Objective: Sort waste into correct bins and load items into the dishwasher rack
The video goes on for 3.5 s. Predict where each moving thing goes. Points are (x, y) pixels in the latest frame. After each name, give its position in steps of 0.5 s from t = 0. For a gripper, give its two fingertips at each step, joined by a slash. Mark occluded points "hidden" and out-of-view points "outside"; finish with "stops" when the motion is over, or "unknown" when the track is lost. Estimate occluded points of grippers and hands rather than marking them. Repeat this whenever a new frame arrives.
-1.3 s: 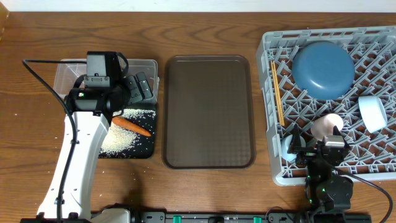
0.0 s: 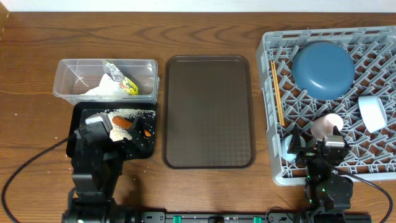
left gripper: (109, 118)/(139, 118) (111, 122)/(141, 120) (111, 125)/(143, 122) (107, 126)/(142, 125) (111, 125)/(147, 125) stops

